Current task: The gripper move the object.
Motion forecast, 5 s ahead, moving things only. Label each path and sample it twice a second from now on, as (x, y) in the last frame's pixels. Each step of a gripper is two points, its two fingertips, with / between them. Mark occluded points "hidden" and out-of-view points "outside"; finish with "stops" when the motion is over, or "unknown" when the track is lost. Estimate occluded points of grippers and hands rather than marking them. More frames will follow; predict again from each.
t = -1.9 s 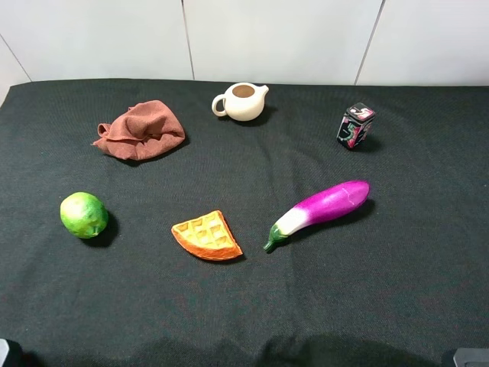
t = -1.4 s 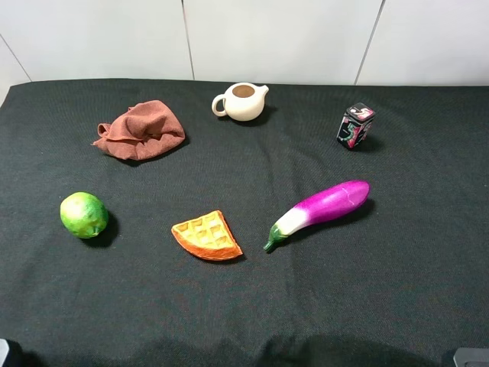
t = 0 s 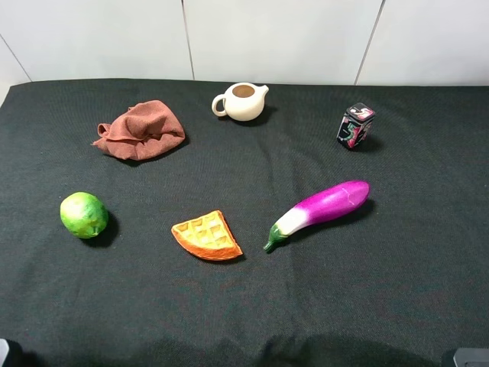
black robot gripper: outside outside (0, 216)/(22, 185) (0, 207)/(31, 178) (0, 194)/(44, 165) (6, 208)/(67, 177) (27, 212)/(90, 183) (41, 219)/(104, 189) (48, 223)/(109, 192) (52, 222)/(110, 191) (53, 219)/(110, 190)

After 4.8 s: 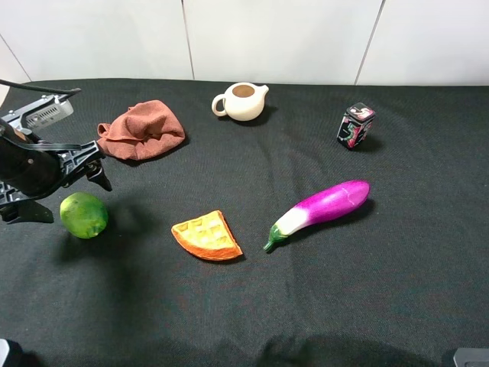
green lime: (84, 215) (84, 215) (84, 215) (84, 215) (84, 215) (84, 215) (84, 215) (85, 213) (84, 214) (83, 203) (81, 187)
black robot gripper: (53, 220)/(111, 190) (53, 219)/(110, 190) (53, 218)/(110, 190) (58, 229)/(115, 203) (63, 238)/(114, 216) (65, 235)/(113, 213) (68, 233)/(110, 213) (69, 230)/(110, 211) (67, 229)/(110, 213) (66, 215)/(110, 205) (63, 196)/(107, 193)

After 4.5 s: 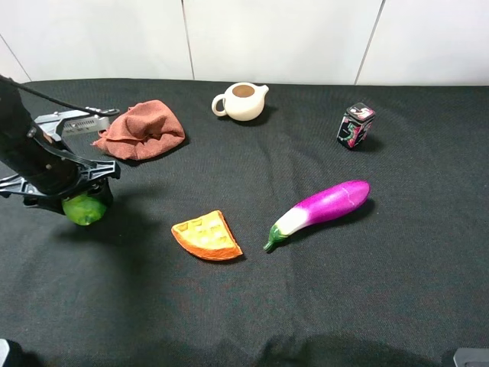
green lime: (83, 203) (81, 186) (77, 167) (67, 140) (58, 128) (58, 124) (50, 117) (62, 105) (71, 100) (76, 101) (81, 103)
black robot gripper: (66, 215)/(110, 205) (63, 195)/(107, 192) (59, 173)/(103, 176) (48, 146)/(95, 150) (39, 135)/(86, 137) (40, 133)/(85, 133) (32, 128)/(76, 125) (46, 115)/(86, 113) (55, 109)/(93, 107) (60, 110)/(97, 108) (66, 111)/(102, 110)

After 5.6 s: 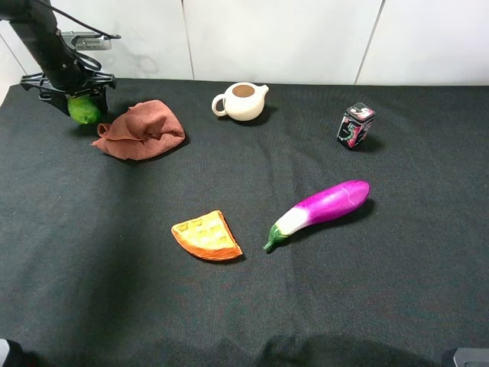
black robot gripper: (70, 116)/(105, 114) (71, 118)/(106, 115) (73, 121)/(108, 119) (72, 121)/(108, 119) (72, 121)/(109, 119) (73, 122)/(110, 119) (68, 119)/(115, 117) (61, 105)/(110, 104) (38, 106)/(92, 103) (14, 108)/(74, 103) (0, 109)/(63, 103)

